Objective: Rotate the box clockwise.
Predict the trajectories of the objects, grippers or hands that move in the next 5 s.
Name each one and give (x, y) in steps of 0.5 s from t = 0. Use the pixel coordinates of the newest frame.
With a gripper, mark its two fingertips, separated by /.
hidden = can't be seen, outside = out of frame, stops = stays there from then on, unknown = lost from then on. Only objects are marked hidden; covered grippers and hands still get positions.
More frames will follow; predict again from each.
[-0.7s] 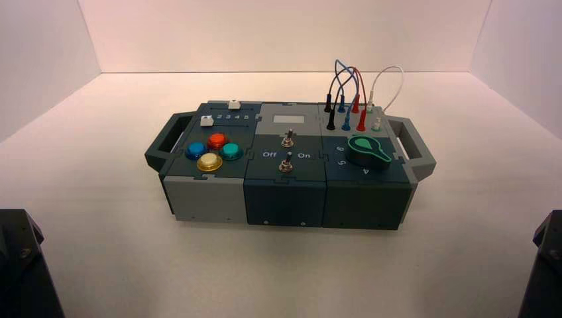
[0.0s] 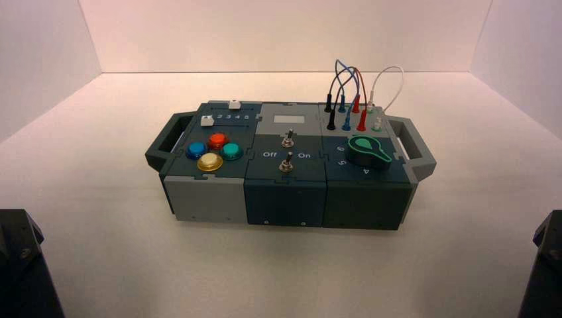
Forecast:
gray control box with buttons and wires: (289, 163) (289, 163) (289, 163) (289, 163) (289, 163) (289, 163) (289, 163) (289, 164) (293, 164) (301, 163) (300, 163)
robot's left gripper: outside outside outside (147, 84)/(147, 84) (173, 166)/(173, 166) (188, 215)/(188, 215) (199, 227)/(199, 227) (210, 220)/(210, 220) (196, 204)/(196, 204) (199, 166)/(200, 166) (203, 148)/(204, 148)
robot's right gripper: outside outside outside (392, 21)/(393, 21) (369, 58)/(370, 58) (362, 95)/(363, 95) (360, 104)/(361, 104) (357, 115)/(358, 114) (362, 120)/(363, 120) (369, 126)/(370, 126) (363, 129)/(364, 129)

